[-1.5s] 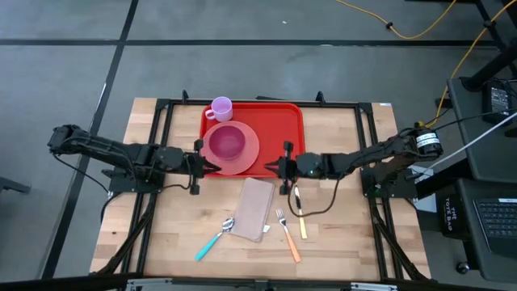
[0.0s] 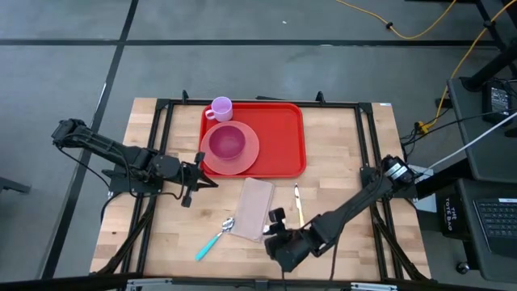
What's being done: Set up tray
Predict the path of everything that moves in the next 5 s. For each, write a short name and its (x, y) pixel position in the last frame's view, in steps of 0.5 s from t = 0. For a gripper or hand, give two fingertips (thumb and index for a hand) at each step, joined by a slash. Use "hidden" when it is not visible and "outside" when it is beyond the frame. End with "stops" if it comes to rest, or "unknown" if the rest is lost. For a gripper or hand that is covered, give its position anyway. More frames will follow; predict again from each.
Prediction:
robot's right gripper: (266, 242)/(264, 234) (269, 243)/(264, 230) (263, 244)/(259, 232) (263, 244)/(257, 234) (261, 239)/(255, 230) (260, 233)/(254, 225) (259, 235)/(254, 228) (256, 235)/(253, 230) (255, 233)/(254, 232) (253, 230)/(253, 230) (254, 215)/(253, 214)

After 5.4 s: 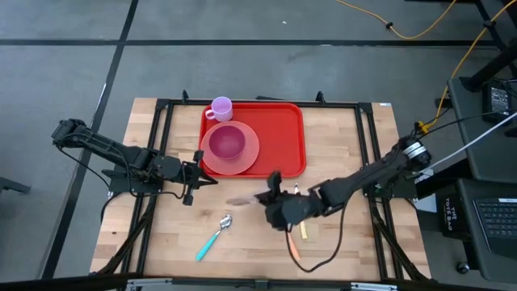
pale pink folded napkin: (254, 198) (259, 169) (268, 139) (276, 118) (275, 119) (273, 120) (273, 125) (275, 132) stops
human hand: outside outside outside (331, 285)/(338, 276) (326, 278)/(332, 269) (320, 271)/(325, 262) (320, 276)/(325, 270) (324, 287)/(329, 282) outside outside outside
robot's left gripper: (218, 183)/(218, 183) (219, 180)/(219, 181) (219, 180)/(219, 180) (219, 177)/(219, 177) (220, 170)/(220, 170) stops
robot's right gripper: (255, 196)/(255, 196) (263, 164)/(263, 163) (270, 131)/(270, 130) (280, 109)/(280, 108) (280, 101)/(280, 100) (276, 115)/(276, 114) (280, 131)/(279, 131) (283, 145)/(282, 144) (286, 150)/(285, 149) stops

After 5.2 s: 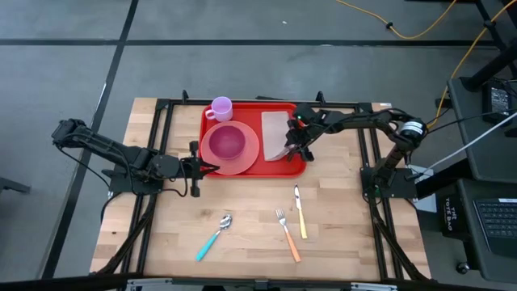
robot's right gripper: (288, 154)/(285, 147) (289, 150)/(287, 143) (288, 151)/(286, 144) (288, 154)/(286, 146) (291, 154)/(289, 143) (291, 155)/(289, 143) (289, 154)/(288, 142) (287, 150)/(285, 138) (285, 147)/(283, 134) (288, 153)/(287, 141) (292, 157)/(291, 146)

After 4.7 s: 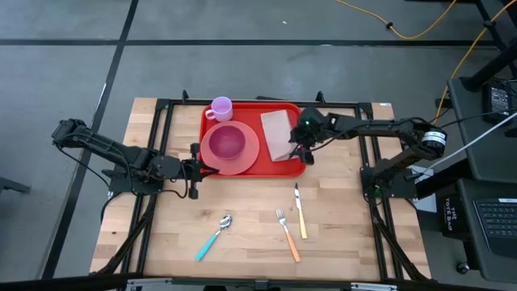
robot's left gripper: (219, 171)/(219, 171) (219, 171)/(219, 171) (219, 171)/(219, 171) (219, 171)/(219, 171) (219, 171)/(219, 171) (219, 171)/(219, 171) (219, 170)/(219, 170) (219, 183)/(219, 183) stops
robot's right gripper: (290, 154)/(289, 142) (292, 159)/(293, 148) (291, 161)/(293, 151) (288, 157)/(293, 149) (284, 157)/(288, 149) (281, 153)/(284, 144) (281, 145)/(283, 136) (278, 163)/(278, 162) (279, 185)/(279, 184) (283, 203)/(283, 203) (287, 231)/(288, 230)

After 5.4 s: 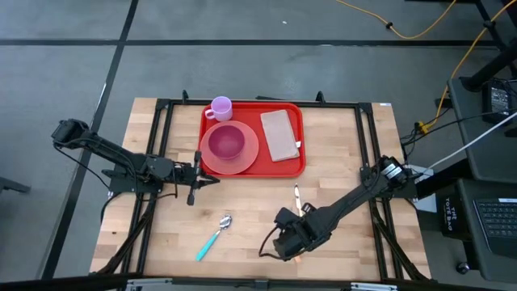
fork with orange handle: (288, 235) (288, 235) (288, 235) (289, 235) (290, 234) (291, 234) (289, 234) (280, 225) (272, 211) (267, 196) (263, 176)
robot's right gripper: (290, 232)/(291, 230) (288, 231)/(293, 226) (286, 232)/(291, 227) (284, 236)/(290, 231) (288, 237)/(293, 231) (289, 234)/(291, 232) (288, 235)/(289, 233) (281, 227)/(281, 225) (270, 208)/(270, 206) (260, 193)/(261, 191) (257, 175)/(257, 173)

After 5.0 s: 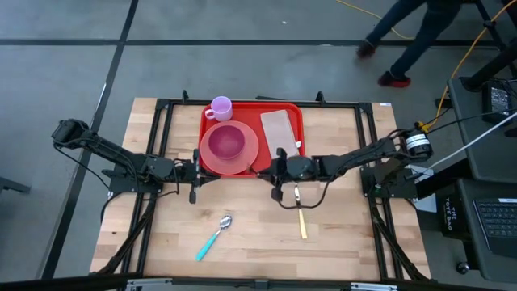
fork with orange handle: (263, 176) (260, 173) (259, 163) (262, 149) (272, 128) (282, 122) (284, 125) (282, 128) (281, 131) stops
robot's left gripper: (221, 177)/(221, 178) (221, 179)/(221, 179) (220, 177)/(220, 178) (220, 170)/(220, 170) (220, 165)/(220, 166) stops
robot's right gripper: (257, 176)/(257, 174) (255, 171)/(255, 169) (253, 164)/(253, 162) (258, 143)/(259, 141) (273, 123)/(275, 122) (280, 122)/(281, 121) (281, 116)/(282, 115) (279, 127)/(281, 126) (279, 132)/(280, 131) stops

